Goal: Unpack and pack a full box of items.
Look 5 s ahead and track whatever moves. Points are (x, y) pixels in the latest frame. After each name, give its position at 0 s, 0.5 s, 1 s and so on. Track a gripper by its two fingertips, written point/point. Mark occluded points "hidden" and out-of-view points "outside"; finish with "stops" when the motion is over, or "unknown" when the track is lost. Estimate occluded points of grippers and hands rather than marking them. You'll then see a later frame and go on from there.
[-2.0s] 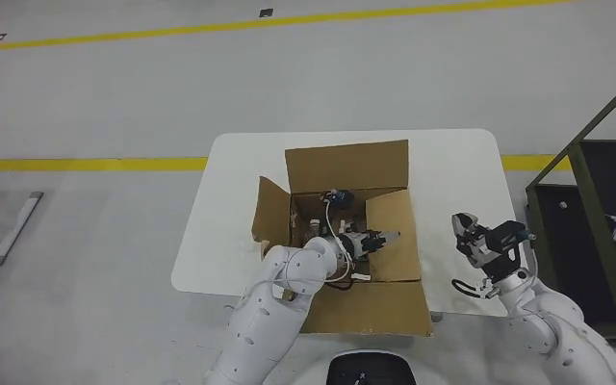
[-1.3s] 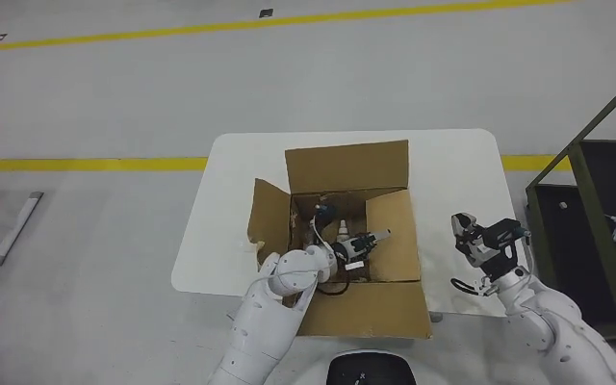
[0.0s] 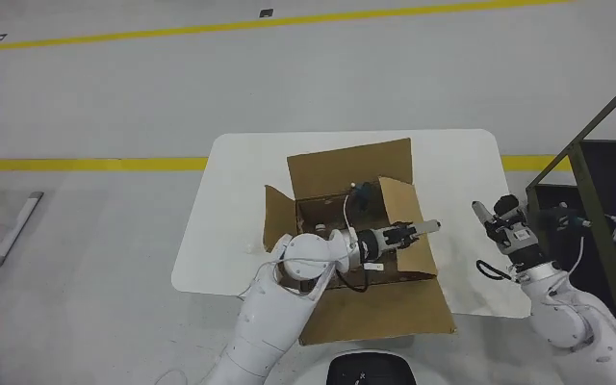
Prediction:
cardboard box: (361, 238) (361, 238) (361, 238) (361, 238) (360, 238) (368, 236) (359, 237) (355, 238) (358, 228) stops
clear plastic bottle: (321, 254) (321, 254) (321, 254) (321, 254) (319, 254) hidden (315, 253) (315, 253) (318, 242) stops
white spray bottle: (351, 245) (351, 245) (351, 245) (351, 245) hidden (358, 244) (349, 244) (346, 244) (349, 235) stops
round metal flange: (368, 254) hidden hidden hidden hidden (374, 251) (365, 254) (362, 254) (363, 246) stops
robot's left gripper: (405, 238)/(440, 224) (452, 255)/(501, 257) (448, 255)/(499, 254) (444, 253)/(494, 250) (435, 248)/(482, 244) (398, 229)/(443, 226) (383, 228)/(429, 228) (381, 230)/(426, 229) (365, 224)/(407, 219) (341, 217)/(389, 216) (308, 220)/(360, 235)
robot's right gripper: (471, 204)/(504, 198) (533, 196)/(542, 198) (521, 204)/(541, 204) (487, 208)/(502, 212) (468, 212)/(469, 212) (479, 210)/(479, 210) (466, 218)/(467, 218) (453, 218)/(462, 224) (459, 211)/(459, 211) (460, 209)/(461, 210) (492, 201)/(512, 200)

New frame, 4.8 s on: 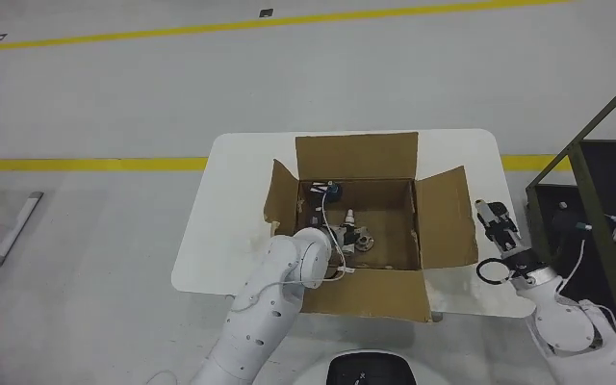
robot's left gripper: (317, 221)/(369, 232) (308, 220)/(360, 235) (305, 229)/(355, 242) (305, 227)/(354, 240) (300, 226)/(347, 237) (301, 228)/(344, 240) (301, 230)/(342, 241) (301, 230)/(339, 240) (307, 233)/(333, 241) (314, 227)/(337, 234) (319, 219)/(344, 226)
robot's right gripper: (476, 202)/(486, 206) (504, 198)/(530, 189) (509, 187)/(510, 187) (514, 187)/(516, 187) (513, 186)/(516, 185) (517, 187)/(520, 186) (518, 187)/(522, 186) (516, 189)/(520, 188) (517, 191)/(521, 189) (512, 192)/(519, 190) (475, 204)/(475, 205)

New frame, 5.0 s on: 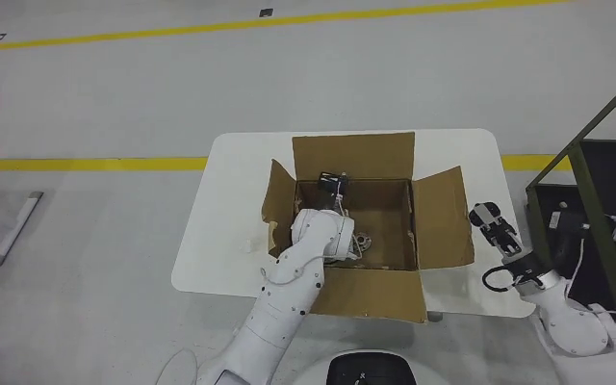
cardboard box: (355, 224) (355, 224) (367, 218) (379, 213) (391, 207) stops
clear plastic bottle: hidden (327, 221) (300, 218) (273, 215) (246, 212) (271, 236) (287, 253) stops
white spray bottle: (346, 232) (346, 232) (356, 227) (367, 222) (377, 217) stops
round metal flange: (362, 242) (362, 242) (372, 237) (382, 232) (393, 227) stops
robot's left gripper: (319, 219)/(344, 226) (317, 219)/(344, 224) (311, 197)/(340, 200) (267, 171)/(297, 172) (238, 202)/(266, 205) (263, 241)/(287, 247) (272, 248)/(296, 254) (265, 237)/(313, 247) (257, 197)/(312, 197) (288, 183)/(345, 200) (291, 201)/(334, 207)
robot's right gripper: (475, 204)/(475, 205) (456, 214)/(456, 214) (491, 204)/(491, 204) (494, 198)/(494, 198) (500, 195)/(506, 201) (502, 198)/(510, 204) (500, 201)/(509, 207) (498, 200)/(509, 206) (489, 198)/(495, 202) stops

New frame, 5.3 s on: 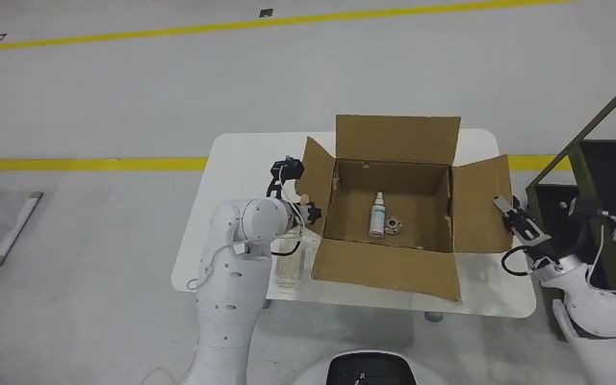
white spray bottle: (377, 216) (377, 220) (375, 224) (373, 227) stops
round metal flange: (393, 225) (393, 230) (391, 233) (389, 236) stops
robot's left gripper: (314, 212)/(323, 212) (322, 226)/(323, 226) (325, 241)/(325, 241) (312, 240)/(313, 240) (278, 233)/(322, 227) (254, 235)/(306, 232) (258, 211)/(310, 208) (257, 203)/(311, 204) stops
robot's right gripper: (494, 196)/(494, 196) (499, 194)/(499, 194) (489, 201)/(489, 201) (486, 207)/(486, 207) (486, 208)/(486, 208) (486, 209)/(486, 209) (515, 184)/(525, 193) (456, 194)/(493, 173) (414, 201)/(423, 196) (404, 192)/(404, 192) (391, 202)/(391, 202)

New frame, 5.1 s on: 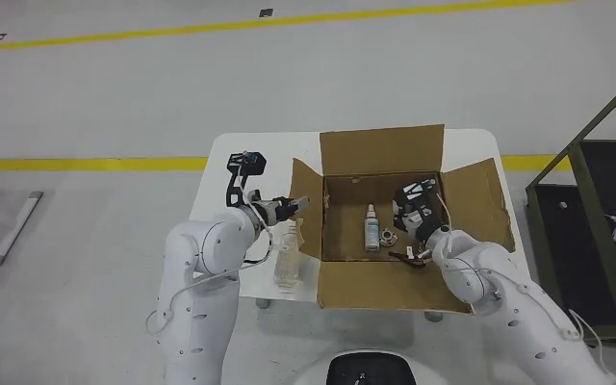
white spray bottle: (372, 229) (372, 229) (372, 229) (372, 229) (372, 229) (372, 229) (368, 230) (365, 230) (373, 220) (403, 211) (523, 208)
robot's left gripper: (257, 200)/(311, 201) (230, 183)/(288, 177) stops
robot's right gripper: (391, 202)/(391, 202) (386, 217)/(386, 216) (384, 217)/(384, 216) (378, 222)/(378, 222) (369, 217)/(369, 217) (361, 221)/(383, 217) (353, 228)/(380, 223) (351, 231)/(375, 227) (355, 227)/(365, 225) (381, 199)/(392, 200) (521, 187)/(532, 193)

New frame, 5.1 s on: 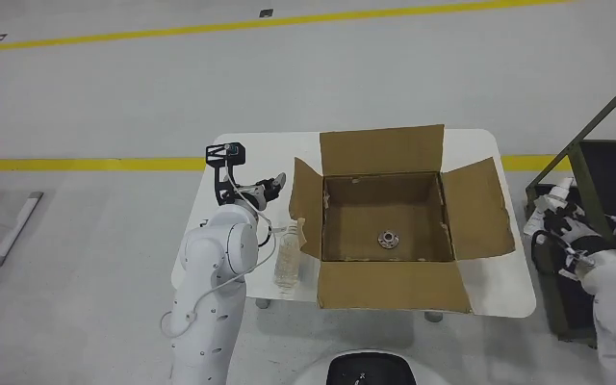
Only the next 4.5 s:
white spray bottle: (547, 208) (520, 246) (495, 277) (491, 277) (490, 276) (490, 276) (490, 276) hidden hidden hidden
robot's right gripper: (539, 199)/(550, 205) (511, 248)/(524, 252) (484, 263)/(497, 264) (477, 267)/(506, 268) (498, 235)/(560, 253) (509, 185)/(544, 191) (408, 206)/(409, 205) (394, 201)/(394, 201) (395, 211)/(395, 211) (388, 228)/(389, 228)

